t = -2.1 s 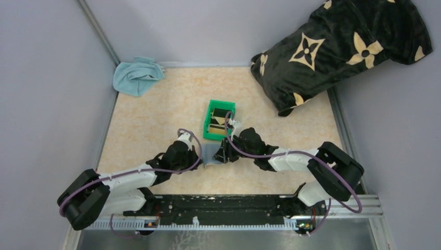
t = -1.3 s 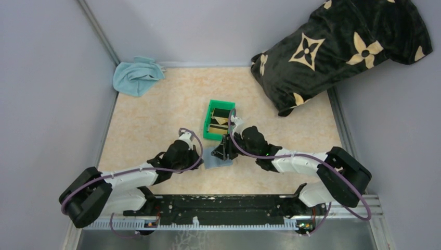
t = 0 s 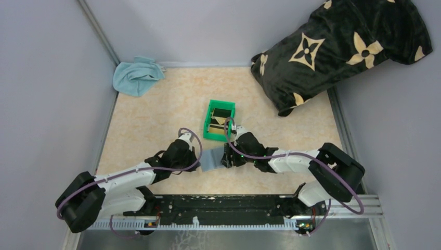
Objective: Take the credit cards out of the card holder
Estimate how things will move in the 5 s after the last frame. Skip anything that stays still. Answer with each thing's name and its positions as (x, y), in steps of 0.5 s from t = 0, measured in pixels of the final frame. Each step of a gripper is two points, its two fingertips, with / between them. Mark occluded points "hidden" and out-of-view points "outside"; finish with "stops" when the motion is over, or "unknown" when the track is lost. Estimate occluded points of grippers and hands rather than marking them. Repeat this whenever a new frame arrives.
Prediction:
black credit card: hidden hidden hidden hidden hidden (205, 160) (205, 160) (205, 159) (206, 159) (207, 159) (213, 157)
robot's right gripper: (221, 162)/(230, 159) (218, 161)/(228, 158) (215, 162)/(224, 159) (207, 160)/(215, 156) (208, 162)/(215, 159) (208, 160)/(213, 158) (208, 161)/(215, 158) (207, 161)/(213, 159) (207, 162)/(212, 161) (212, 161)/(212, 161) (218, 158)/(218, 158)

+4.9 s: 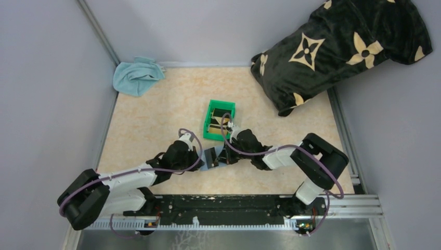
black credit card: (212, 157) (218, 156) (217, 165) (217, 166) (218, 163) (219, 132) (222, 103) (222, 106) (221, 111) (221, 115) (220, 115)
robot's left gripper: (203, 163)/(203, 163) (198, 160)/(207, 161) (207, 150)/(212, 155) (215, 157)/(216, 161) (216, 155)/(216, 155) (219, 124)/(219, 124) (221, 94)/(221, 94) (218, 98)/(218, 98) (222, 107)/(222, 107) (215, 104)/(222, 104) (214, 104)/(215, 104)
robot's right gripper: (216, 159)/(216, 159) (224, 157)/(224, 157) (222, 165)/(222, 165) (222, 162)/(222, 162) (223, 161)/(223, 160) (238, 127)/(245, 124) (241, 127)/(249, 124) (242, 127)/(249, 124) (240, 128)/(247, 125) (239, 128)/(246, 126) (241, 127)/(241, 127)

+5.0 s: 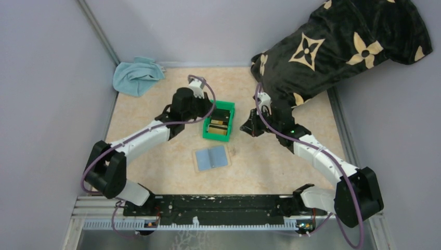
robot's left gripper: (215, 106)/(216, 106) (206, 143)/(206, 143) (203, 157)/(203, 157) (205, 157)/(205, 157) (206, 157)/(206, 157) (206, 157)/(206, 157) (198, 158)/(205, 158) (193, 164)/(200, 162) (194, 163)/(200, 161) (200, 160)/(205, 158) (206, 157)/(209, 156)
robot's right gripper: (241, 127)/(241, 127) (223, 116)/(223, 116) (219, 143)/(220, 142) (224, 158)/(230, 155) (219, 161)/(225, 158) (216, 159)/(216, 159) stops

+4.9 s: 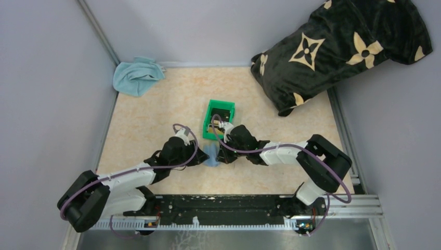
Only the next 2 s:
robot's left gripper: (204, 157)/(209, 156) (211, 155)/(211, 155) (200, 150)/(212, 150) (194, 145)/(209, 145) (192, 146)/(207, 146)
robot's right gripper: (216, 159)/(216, 159) (217, 159)/(217, 159) (216, 155)/(226, 150) (234, 137)/(249, 133) (237, 137)/(252, 133)

